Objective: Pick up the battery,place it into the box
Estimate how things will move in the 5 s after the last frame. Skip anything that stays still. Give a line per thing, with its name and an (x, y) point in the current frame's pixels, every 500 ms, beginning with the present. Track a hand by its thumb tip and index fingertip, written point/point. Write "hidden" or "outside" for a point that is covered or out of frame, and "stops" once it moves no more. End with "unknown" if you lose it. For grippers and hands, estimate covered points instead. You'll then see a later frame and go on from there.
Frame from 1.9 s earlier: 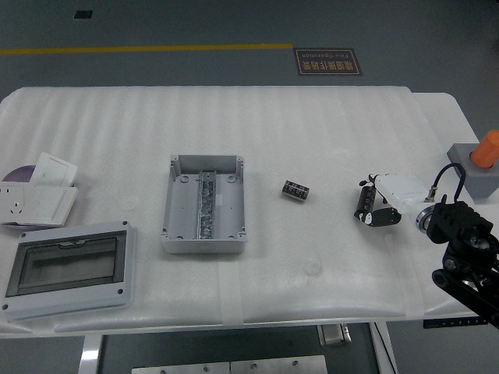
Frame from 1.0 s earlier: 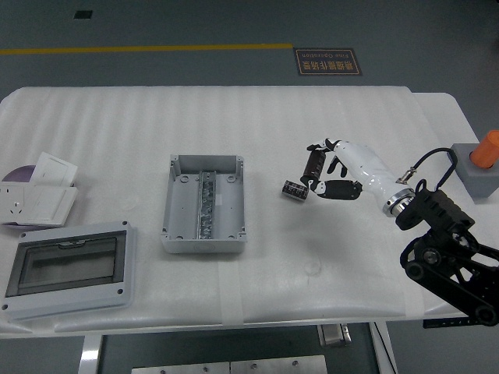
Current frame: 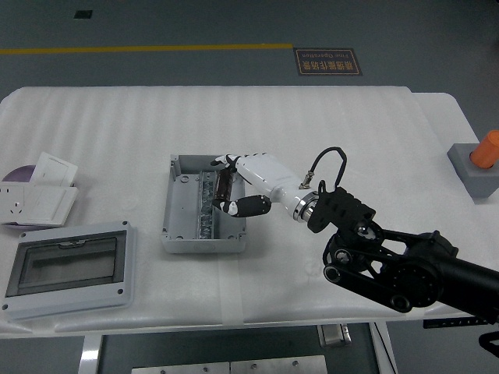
dark cylindrical battery: (223, 189) (228, 213) stops
five-fingered robot hand: (214, 202)/(212, 164) (230, 203)/(228, 156) (282, 190)/(292, 143) (284, 204)/(292, 165) (281, 203)/(289, 175) (286, 199)/(290, 182) (288, 199)/(290, 184) (289, 195)/(288, 178) (273, 175)/(272, 163) (290, 179)/(292, 164) (280, 201)/(295, 164)

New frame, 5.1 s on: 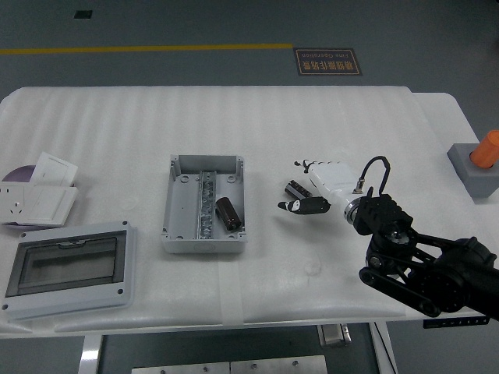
dark cylindrical battery: (299, 192) (299, 192) (298, 193) (296, 192) (292, 192) (287, 191) (281, 190) stops
five-fingered robot hand: (278, 205)/(296, 164) (281, 210)/(299, 169) (289, 205)/(301, 185) (293, 200)/(299, 185) (289, 200)/(297, 184) (286, 199)/(295, 183) (284, 196)/(289, 185) (285, 197)/(289, 189) (280, 201)/(290, 180) (269, 200)/(287, 162) (269, 199)/(284, 164)

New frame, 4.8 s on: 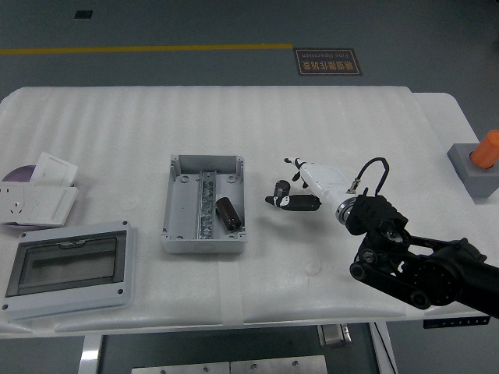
dark cylindrical battery: (281, 194) (281, 193) (281, 192) (282, 192) (282, 193) (283, 193) (283, 193) (280, 184) (248, 168) (226, 179) (198, 198)
five-fingered robot hand: (266, 199)/(285, 160) (274, 199)/(284, 170) (279, 200)/(283, 177) (278, 202)/(282, 179) (278, 203)/(282, 180) (279, 202)/(282, 180) (278, 202)/(281, 180) (276, 193)/(276, 174) (243, 178)/(241, 158) (228, 188)/(222, 164) (231, 186)/(234, 146)

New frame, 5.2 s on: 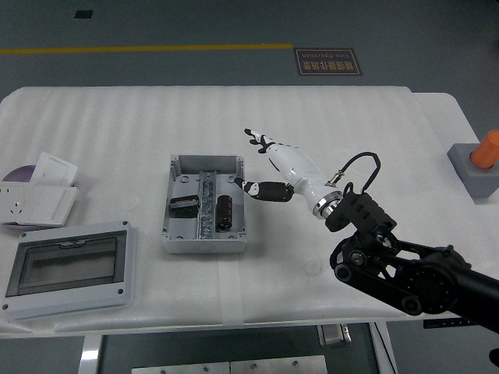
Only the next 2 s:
dark cylindrical battery: (184, 206) (186, 184) (185, 190) (184, 206) (184, 202)
five-fingered robot hand: (235, 180)/(246, 131) (320, 140)/(343, 97) (357, 117)/(388, 78) (368, 122)/(396, 89) (369, 128)/(395, 100)

